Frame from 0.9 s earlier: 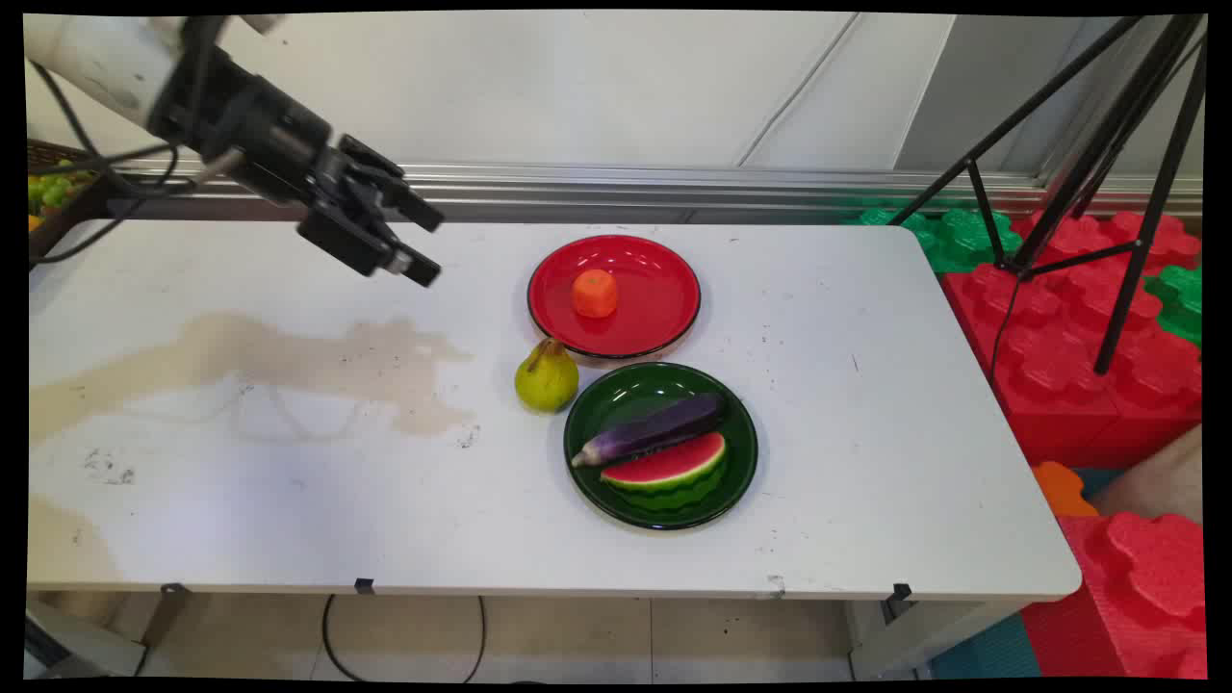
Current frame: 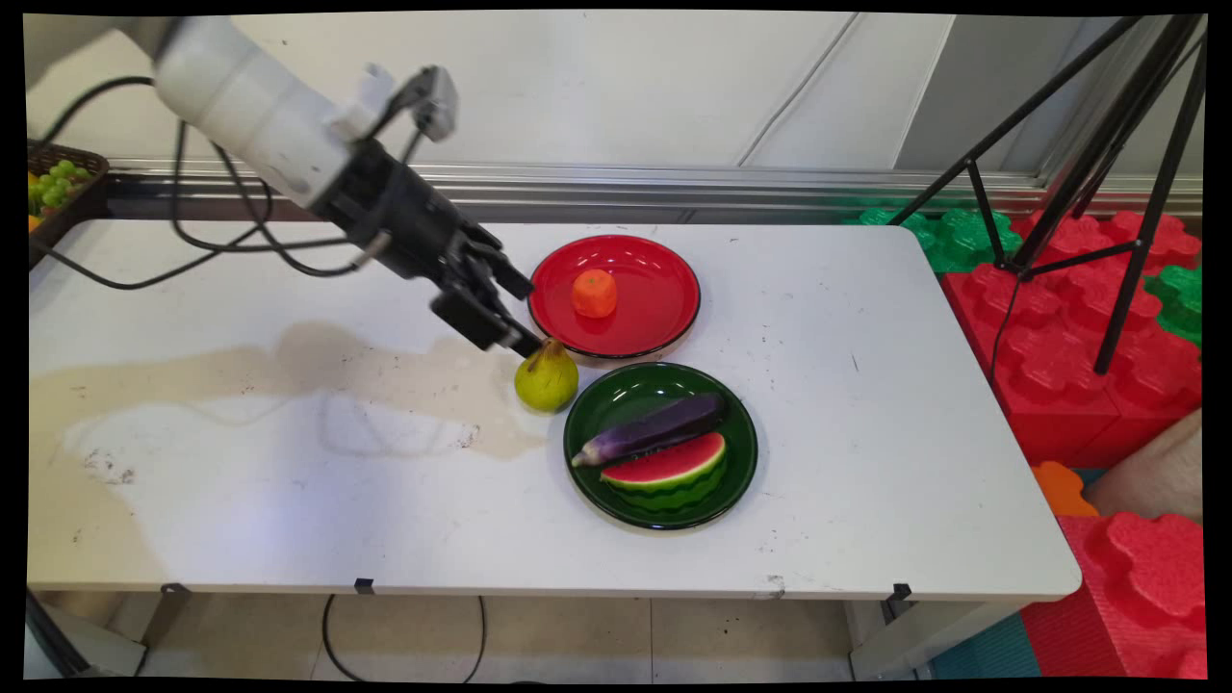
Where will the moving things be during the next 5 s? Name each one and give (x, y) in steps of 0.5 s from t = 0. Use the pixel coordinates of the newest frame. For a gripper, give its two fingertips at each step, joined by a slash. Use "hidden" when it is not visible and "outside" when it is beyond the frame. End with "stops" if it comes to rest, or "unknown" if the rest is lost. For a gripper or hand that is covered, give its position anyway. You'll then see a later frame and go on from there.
purple eggplant: (653, 429) (653, 429) (653, 429) (653, 429) (653, 429) (653, 427) (654, 422) (654, 408) (647, 388) (617, 365) (587, 342)
black robot gripper: (535, 350)/(527, 293) (579, 390)/(569, 332) (603, 415)/(592, 360) (616, 438)/(604, 389) (622, 446)/(612, 401) (626, 445)/(617, 408) (625, 437)/(619, 410) (626, 425)/(621, 398) (621, 406)/(616, 379) (591, 385)/(588, 357) (561, 364)/(560, 335)

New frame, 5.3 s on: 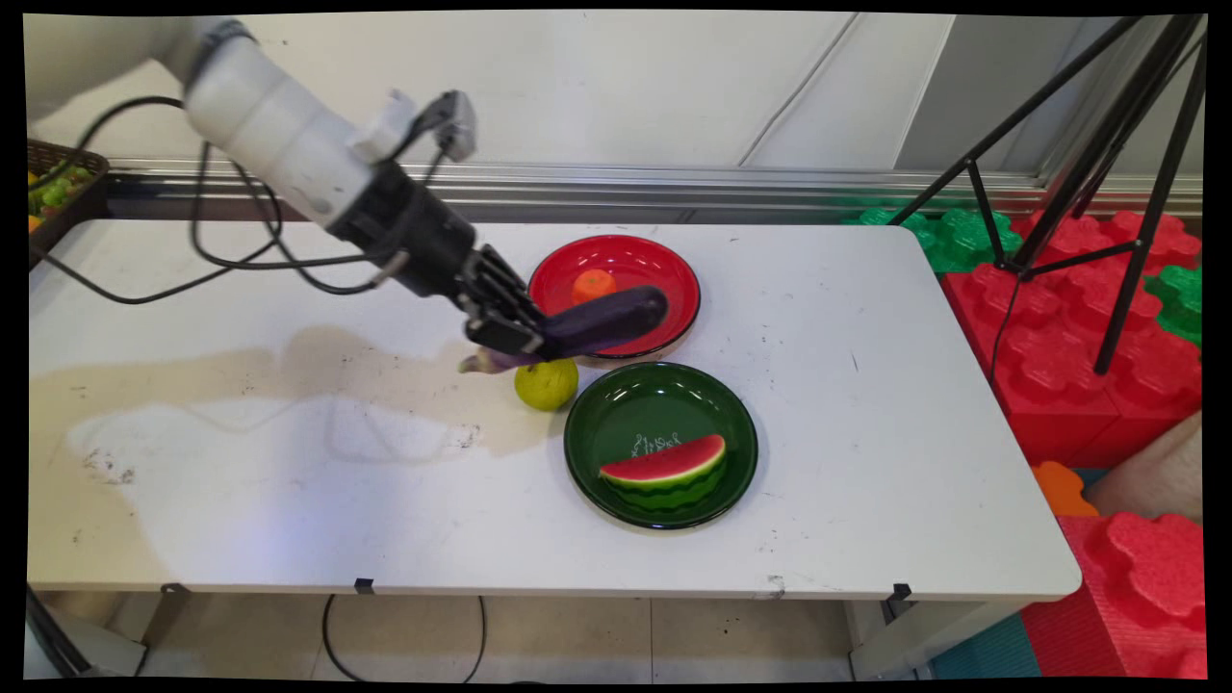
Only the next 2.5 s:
purple eggplant: (572, 329) (498, 325) (427, 331) (378, 348) (362, 368) (370, 383)
black robot gripper: (545, 352)/(545, 323) (472, 346)/(474, 315) (398, 350)/(402, 317) (351, 364)/(356, 332) (341, 386)/(345, 355) (356, 402)/(356, 373)

